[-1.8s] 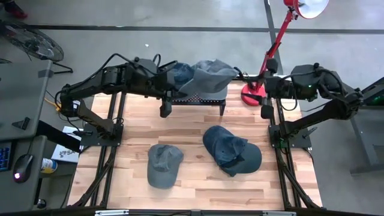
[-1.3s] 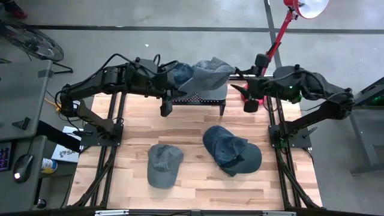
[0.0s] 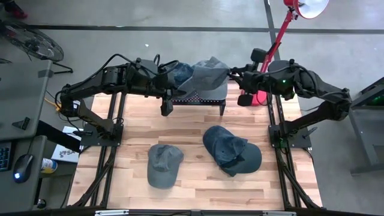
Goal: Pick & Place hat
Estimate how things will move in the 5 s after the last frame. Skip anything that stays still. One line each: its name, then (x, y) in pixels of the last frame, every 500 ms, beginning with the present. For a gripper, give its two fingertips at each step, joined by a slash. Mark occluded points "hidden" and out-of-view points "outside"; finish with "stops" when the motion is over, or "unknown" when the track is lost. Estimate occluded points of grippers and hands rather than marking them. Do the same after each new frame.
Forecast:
gray baseball cap: (205, 76) (206, 75) (207, 75) (208, 76) (212, 79) (217, 84) (214, 80) (212, 76) (213, 77) stops
robot's left gripper: (186, 91)/(186, 92) (187, 91)/(187, 91) (187, 91)/(187, 91) (190, 93)/(190, 93) (188, 86)/(189, 91) (172, 61)/(178, 71) (161, 48)/(168, 58) stops
robot's right gripper: (227, 74)/(228, 71) (228, 76)/(230, 69) (227, 77)/(229, 67) (227, 74)/(228, 72) (230, 73)/(230, 72) (230, 70)/(230, 69) (220, 62)/(220, 61) (223, 61)/(223, 60) (226, 62)/(226, 62) (226, 63)/(226, 63) (227, 66)/(228, 65)

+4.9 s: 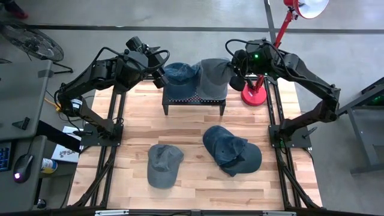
robot's left gripper: (160, 47)/(166, 57) (160, 47)/(166, 57) (160, 47)/(166, 57) (159, 47)/(166, 56) (159, 46)/(166, 56) (159, 46)/(166, 56) (159, 46)/(166, 56) (160, 46)/(166, 56) (161, 49)/(168, 58) (179, 82)/(184, 89) (201, 120)/(205, 128)
robot's right gripper: (227, 66)/(228, 65) (231, 61)/(232, 60) (227, 65)/(228, 64) (227, 64)/(227, 63) (222, 65)/(223, 64) (214, 63)/(214, 62) (211, 67)/(211, 66) (213, 64)/(215, 61) (224, 70)/(227, 61) (248, 88)/(250, 79) (261, 93)/(262, 85)

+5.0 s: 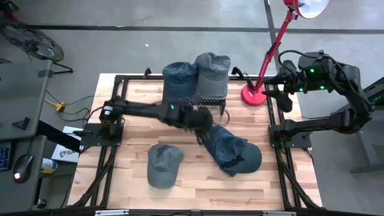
blue denim cap: (225, 146) (225, 146) (225, 146) (226, 146) (228, 149) (231, 151) (233, 154) (236, 155) stops
dark teal cap: (240, 158) (240, 158) (240, 158) (241, 158) (244, 159) (247, 161) (250, 163) (252, 164) (254, 164) stops
robot's left gripper: (201, 120)/(205, 128) (204, 143)/(209, 149) (202, 134)/(208, 138) (205, 130)/(209, 135) (206, 135)/(210, 140) (208, 142)/(210, 144) (210, 145)/(210, 145) (214, 147)/(214, 147) (219, 147)/(220, 148) stops
robot's right gripper: (261, 93)/(262, 85) (263, 98)/(264, 89) (262, 100)/(264, 91) (262, 99)/(264, 91) (259, 101)/(260, 93) (258, 103)/(259, 95) (259, 108)/(259, 99) (259, 109)/(259, 100) (259, 109)/(259, 100) (259, 108)/(259, 99) (256, 117)/(257, 109)

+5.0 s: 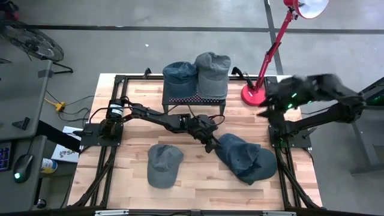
blue denim cap: (238, 155) (238, 155) (238, 154) (238, 153) (238, 151) (238, 150) (237, 155) (235, 161) (233, 159) (231, 158) (229, 157)
dark teal cap: (255, 164) (255, 164) (255, 164) (254, 163) (253, 161) (252, 159) (251, 162) (250, 166) (248, 165) stops
robot's left gripper: (219, 144)/(222, 148) (215, 145)/(217, 150) (211, 149)/(212, 154) stops
robot's right gripper: (256, 117)/(257, 109) (249, 155)/(251, 148) (250, 164)/(250, 157) (248, 157)/(250, 150) (247, 155)/(248, 154) (248, 149)/(248, 148) (250, 149)/(250, 149) (245, 159)/(245, 159) (239, 158)/(239, 157) (238, 156)/(237, 154) (237, 154)/(237, 154)

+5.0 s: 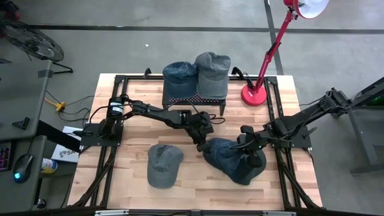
blue denim cap: (229, 157) (232, 162) (235, 168) (237, 173) (234, 171) (229, 166) (228, 167) (228, 168) (224, 170) (224, 169) (227, 162)
robot's left gripper: (209, 150)/(210, 153) (212, 144)/(213, 147) (222, 141)/(220, 144) (228, 135)/(224, 139) (236, 130)/(228, 137) (240, 134)/(233, 143) (234, 147)/(224, 154) (233, 147)/(226, 153) (229, 150)/(228, 152) stops
robot's right gripper: (237, 154)/(237, 154) (240, 151)/(240, 150) (245, 158)/(245, 158) (252, 167)/(252, 167) (245, 166)/(245, 166) (239, 162)/(239, 162) (237, 157)/(237, 157) (234, 153)/(234, 153) (233, 149)/(233, 149) (233, 149)/(233, 149) (242, 144)/(238, 138)

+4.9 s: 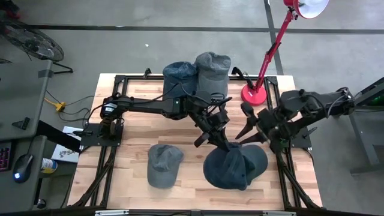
blue denim cap: (226, 167) (230, 145) (222, 103) (217, 81) (220, 82) (223, 83) (225, 83) (228, 80) (223, 83) (203, 103) (195, 111)
robot's left gripper: (230, 150)/(229, 150) (230, 132)/(230, 132) (218, 98)/(218, 99) (207, 77)/(208, 77) (208, 75)/(209, 76) (209, 75)/(209, 75) (208, 73)/(209, 75) (208, 75)/(210, 79) (182, 69)/(191, 82) (183, 85)/(185, 99) (187, 99)/(188, 112)
robot's right gripper: (239, 145)/(237, 141) (248, 134)/(244, 126) (241, 116)/(241, 106) (236, 103)/(239, 93) (230, 100)/(231, 90) (228, 101)/(228, 94) (229, 101)/(229, 100) (230, 101)/(230, 101) (235, 109)/(235, 109) (220, 116)/(220, 116) (213, 119)/(213, 119)

